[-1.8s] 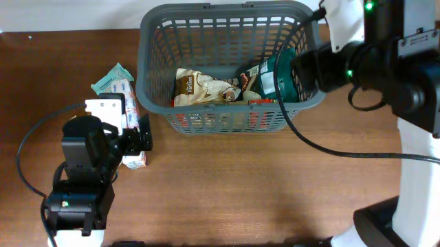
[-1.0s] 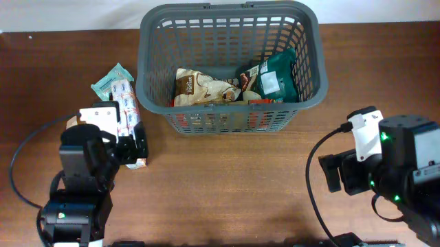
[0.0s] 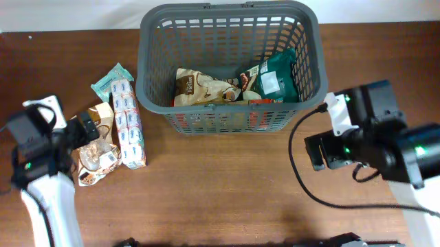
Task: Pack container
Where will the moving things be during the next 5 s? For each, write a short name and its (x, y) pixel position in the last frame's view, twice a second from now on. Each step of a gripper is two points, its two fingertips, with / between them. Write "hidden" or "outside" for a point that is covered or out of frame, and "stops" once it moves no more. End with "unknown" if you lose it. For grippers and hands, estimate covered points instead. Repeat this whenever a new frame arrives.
multicolour Kleenex tissue pack: (129, 123) (129, 123) (129, 123) (129, 123) (116, 111) (103, 99) (110, 78) (156, 43) (204, 32) (221, 42) (215, 65)
robot's left gripper: (52, 133)/(89, 118) (92, 121)/(123, 117) (114, 121)/(142, 120) (122, 120)/(144, 120) (127, 120)/(136, 120) (106, 95)/(116, 94) (74, 68)/(88, 70) (155, 28)/(165, 40) (206, 17)/(210, 29) (219, 34)/(221, 45) outside/(219, 38)
robot's right gripper: (310, 150)/(350, 137) (300, 146)/(337, 134) (298, 143)/(333, 131) (301, 141)/(337, 127) stops

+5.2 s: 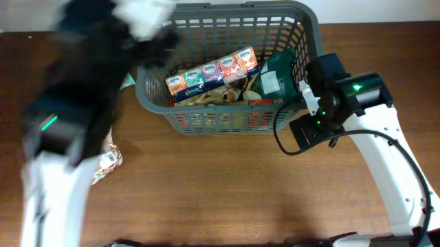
beige and brown snack pouch: (95, 143) (95, 143) (95, 143) (95, 143) (95, 143) (95, 141) (96, 136) (91, 127) (97, 129) (113, 148) (113, 148)
robot's left gripper: outside/(179, 21) (16, 91)/(68, 71) (74, 154)/(104, 129) (84, 161)/(108, 136) (90, 149)/(114, 127) (90, 149)/(114, 129) (99, 142)/(106, 137) (102, 138)/(102, 138) (65, 93)/(65, 93) (76, 126)/(108, 109) (101, 140)/(131, 126)

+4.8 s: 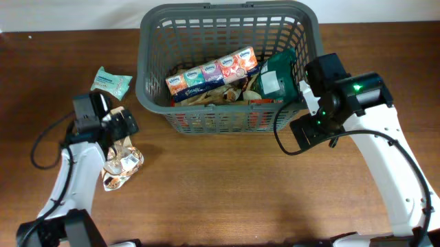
beige and brown snack pouch: (113, 148) (112, 148) (105, 143) (100, 138) (95, 133) (101, 117) (146, 72) (177, 61) (198, 74) (220, 87) (228, 92)
robot's left gripper: (99, 133)/(129, 120) (103, 144)/(132, 131) (97, 141)/(126, 128) (96, 139)/(113, 131) (103, 135)/(104, 134) (87, 103)/(88, 102) (121, 38)/(122, 39) (213, 65)/(213, 66) (227, 75)/(227, 76) (158, 9)/(195, 44) (43, 41)/(87, 34)

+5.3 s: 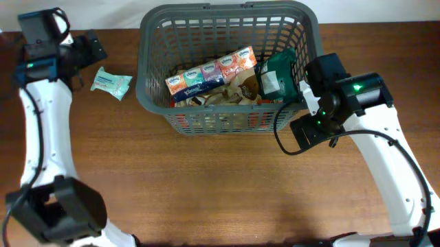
small teal wipes packet: (111, 83) (111, 83) (111, 83) (111, 83) (111, 85) (110, 85) (101, 71) (108, 34) (202, 41) (201, 72) (196, 92)
robot's left gripper: (64, 56)/(99, 41) (83, 62)/(110, 44) (97, 86)/(119, 66) (100, 89)/(121, 69) (106, 91)/(123, 75) (111, 87)/(118, 80) (105, 71)/(109, 67) (104, 9)/(110, 7) (200, 38)/(204, 43) (201, 70)/(204, 74) (197, 69)/(214, 92)

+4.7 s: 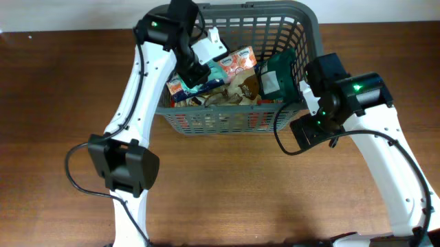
small teal wipes packet: (203, 78) (192, 102) (188, 101) stops
robot's left gripper: (204, 76)/(206, 79) (196, 62)/(215, 88) (162, 68)/(195, 102) (147, 87)/(184, 124) (133, 129)/(172, 166) (133, 183)/(170, 218) (145, 176)/(179, 211) (144, 177)/(179, 212) (128, 179)/(170, 203) (150, 166)/(184, 186) (157, 170)/(187, 188)
robot's right gripper: (303, 141)/(339, 127) (303, 141)/(339, 127) (303, 141)/(339, 127) (303, 139)/(339, 125) (300, 131)/(338, 119) (326, 189)/(370, 180) (331, 216)/(373, 207) stops

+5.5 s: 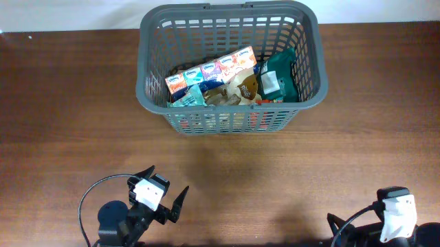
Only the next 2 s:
robot's right gripper: (330, 216)/(371, 207) (330, 216)/(371, 207) (302, 186)/(338, 166) (270, 194)/(296, 171) (268, 196)/(292, 173)

